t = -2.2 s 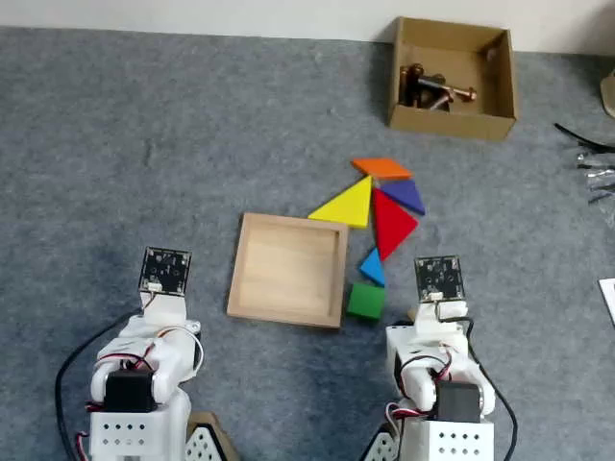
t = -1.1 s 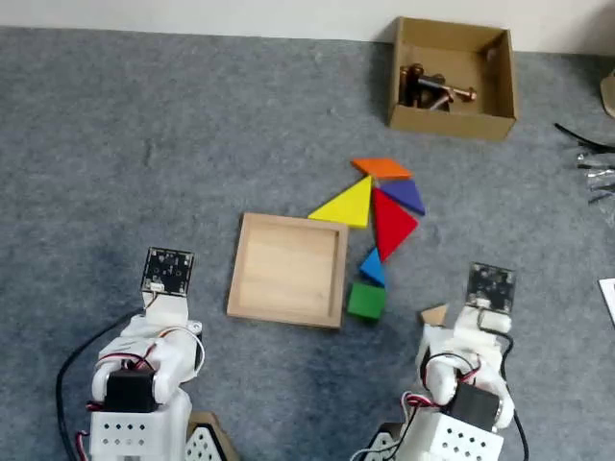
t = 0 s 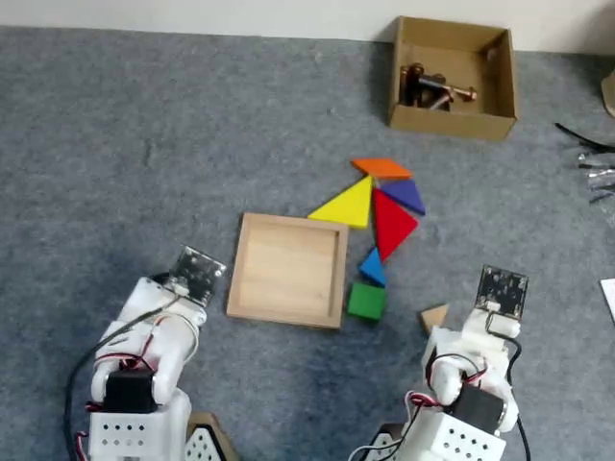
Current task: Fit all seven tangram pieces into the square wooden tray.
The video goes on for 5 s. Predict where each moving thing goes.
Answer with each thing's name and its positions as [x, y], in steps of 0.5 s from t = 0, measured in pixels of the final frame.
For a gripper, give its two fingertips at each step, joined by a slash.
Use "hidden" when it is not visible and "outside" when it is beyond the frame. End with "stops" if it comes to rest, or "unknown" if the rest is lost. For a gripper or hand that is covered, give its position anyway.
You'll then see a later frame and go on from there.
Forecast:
left gripper: [162, 277]/[170, 279] [187, 254]/[195, 258] [227, 241]/[234, 247] [297, 247]/[302, 254] [338, 238]/[344, 246] [348, 215]/[354, 222] [343, 207]/[351, 216] [341, 212]/[359, 244] [342, 218]/[373, 280] [351, 228]/[381, 295] [354, 233]/[382, 303]

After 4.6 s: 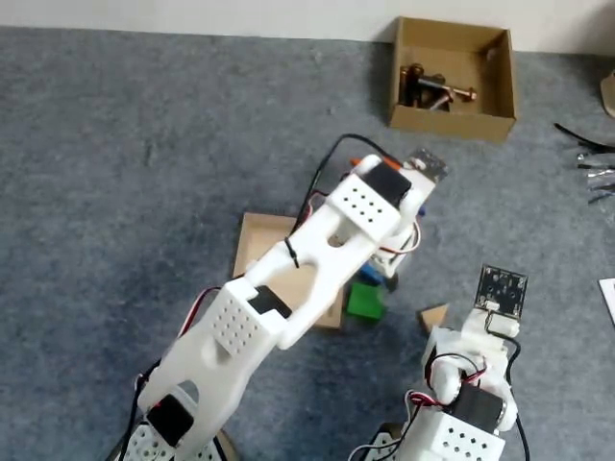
left gripper: [353, 230]/[382, 298] [354, 234]/[382, 304] [354, 231]/[379, 302] [349, 219]/[369, 287] [341, 207]/[361, 262] [335, 197]/[360, 232] [332, 196]/[357, 224] [332, 196]/[357, 224] [332, 195]/[358, 222] stops

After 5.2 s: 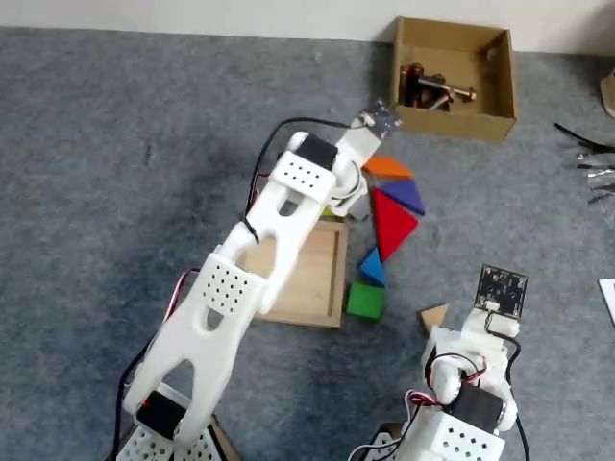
yellow large triangle: [347, 202] [347, 202] [367, 174] stops
orange parallelogram: [381, 168] [381, 168] [392, 156] stops
left gripper: [332, 195]/[360, 220] [332, 195]/[360, 220] [336, 201]/[345, 207] [335, 198]/[344, 205] [331, 187]/[339, 195] [322, 185]/[330, 193] [297, 209]/[305, 217] [272, 233]/[280, 241] [244, 259]/[251, 266] [198, 293]/[207, 297] [170, 313]/[179, 315]

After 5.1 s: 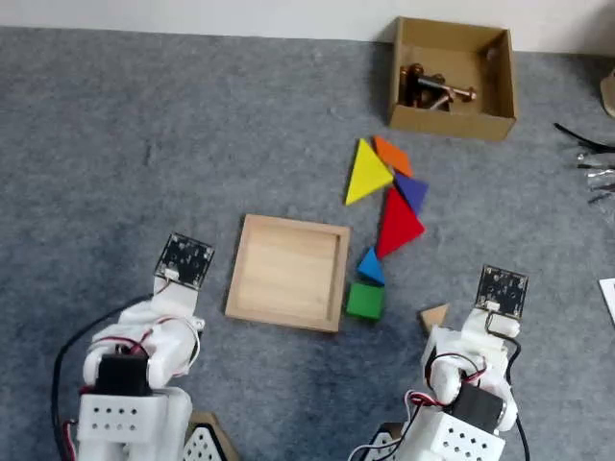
right gripper: [465, 331]/[473, 333] [465, 331]/[473, 333] [465, 331]/[473, 333] [465, 331]/[473, 333] [464, 328]/[472, 330] [464, 320]/[472, 322] [473, 312]/[482, 314] [467, 289]/[476, 289] [436, 234]/[445, 232] [408, 217]/[426, 213] [381, 226]/[416, 220]

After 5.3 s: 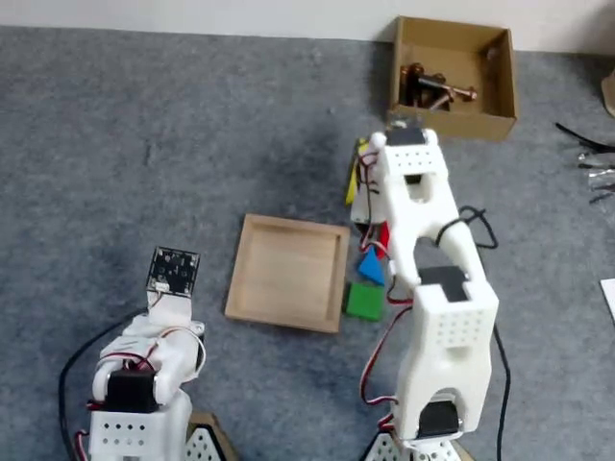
right gripper: [365, 231]/[409, 224] [367, 229]/[412, 226] [370, 226]/[414, 227] [375, 225]/[416, 227] [384, 228]/[419, 224] [383, 229]/[418, 220] [379, 229]/[416, 216] [380, 227]/[416, 215] [381, 225]/[415, 215] [380, 223]/[414, 212] [367, 216]/[403, 204]

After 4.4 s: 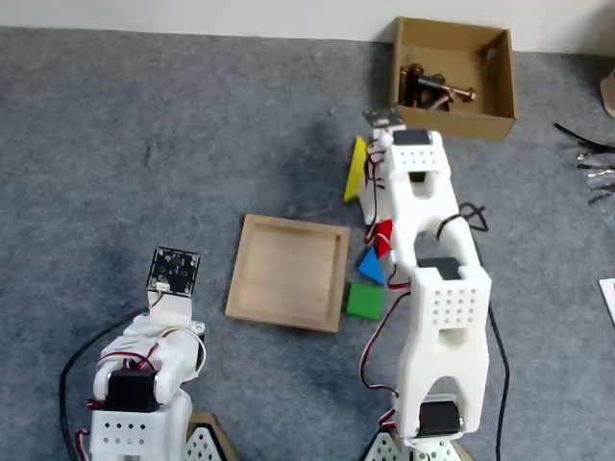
right gripper: [382, 224]/[416, 214] [370, 218]/[406, 206] [357, 211]/[395, 197] [363, 223]/[407, 213] [368, 234]/[419, 230] [371, 233]/[423, 234] [374, 230]/[425, 236] [376, 229]/[426, 236] [376, 229]/[426, 236] [377, 228]/[425, 234] [380, 226]/[424, 229]

